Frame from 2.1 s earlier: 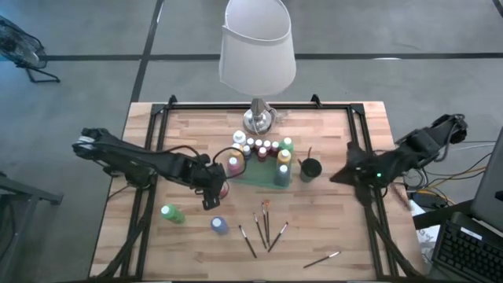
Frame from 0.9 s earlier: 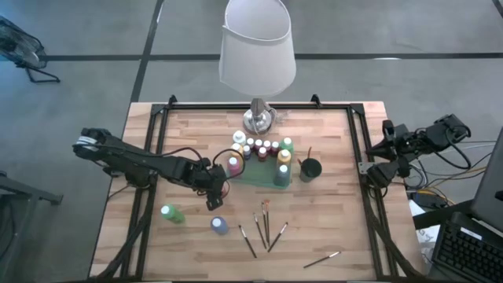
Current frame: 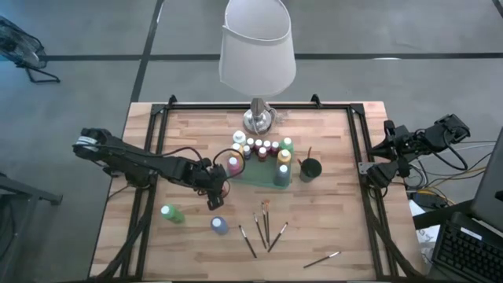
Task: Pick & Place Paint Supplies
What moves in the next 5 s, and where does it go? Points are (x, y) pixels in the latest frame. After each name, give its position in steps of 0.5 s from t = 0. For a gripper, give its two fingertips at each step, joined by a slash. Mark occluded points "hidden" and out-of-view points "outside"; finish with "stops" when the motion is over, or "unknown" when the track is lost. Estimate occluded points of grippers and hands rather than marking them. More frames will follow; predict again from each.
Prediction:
small red paint bottle: (223, 191) (224, 191) (242, 179) (261, 167) (269, 162) (272, 160) stops
robot's left gripper: (221, 185)/(223, 190) (222, 185)/(224, 191) (239, 179)/(240, 185) (261, 155)/(261, 162) (268, 154)/(267, 161) (271, 151)/(271, 157) (274, 151)/(274, 157) (276, 151)/(276, 157) (278, 148)/(278, 156) (279, 147)/(279, 155) (274, 142)/(274, 150)

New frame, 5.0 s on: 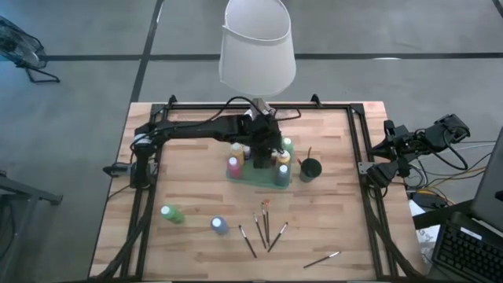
robot's left gripper: (274, 142)/(274, 150) (266, 150)/(265, 153) (269, 153)/(269, 153) (269, 153)/(269, 153) (269, 155)/(269, 155) (270, 155)/(270, 155) (271, 146)/(271, 146) (252, 145)/(252, 145) (209, 155)/(209, 155) (193, 162)/(193, 162) (171, 167)/(171, 167)

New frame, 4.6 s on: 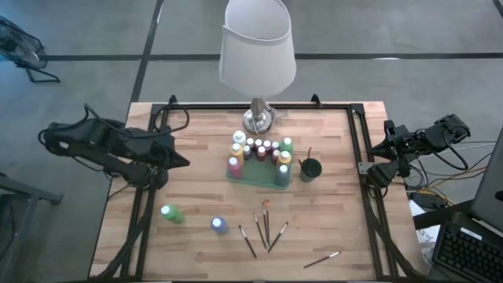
robot's left gripper: (190, 163)/(190, 163) (174, 170)/(174, 170) (170, 195)/(170, 195) (159, 198)/(161, 202) (162, 198)/(164, 209) (163, 203)/(163, 213) (165, 207)/(166, 217) (167, 207)/(168, 217) (169, 208)/(170, 218) stops

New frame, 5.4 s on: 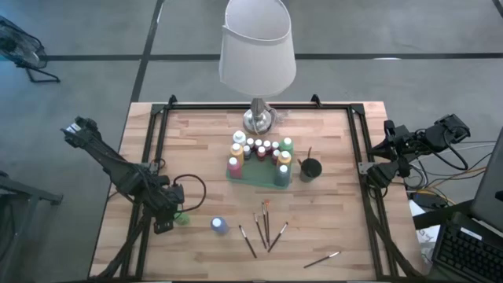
light green paint bottle: (178, 216) (179, 217) (180, 218) (181, 213) (188, 205) (206, 194) (224, 185) (235, 175) (247, 165) (253, 159) (253, 158)
robot's left gripper: (172, 207)/(173, 219) (173, 208)/(174, 219) (173, 207)/(174, 214) (171, 204)/(172, 210) (178, 193)/(180, 200) (199, 181)/(199, 188) (227, 174)/(226, 181) (246, 160)/(244, 167) (249, 150)/(248, 157) (253, 150)/(252, 157) (253, 151)/(252, 157)

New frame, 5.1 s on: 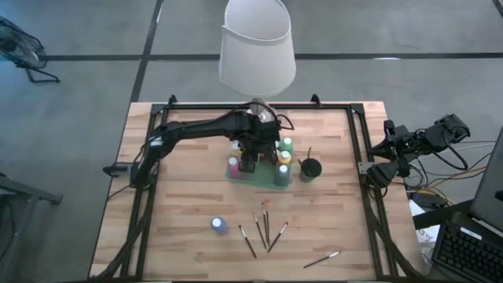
robot's left gripper: (253, 150)/(252, 156) (256, 149)/(254, 156) (256, 146)/(254, 157) (251, 138)/(248, 150) (239, 146)/(236, 158) (244, 151)/(241, 160) (248, 158)/(248, 158) stops

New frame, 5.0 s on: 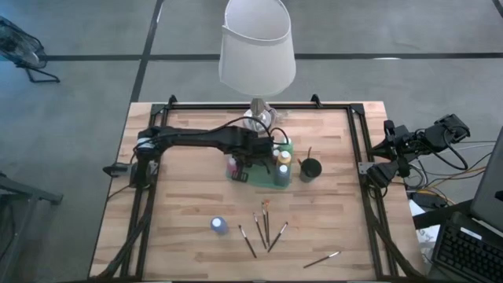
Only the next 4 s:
robot's left gripper: (248, 160)/(248, 160) (251, 154)/(251, 154) (225, 149)/(225, 149) (208, 185)/(207, 190) (189, 199)/(187, 210) (200, 213)/(197, 223) (209, 220)/(203, 230) (219, 207)/(211, 223) (227, 218)/(218, 234)

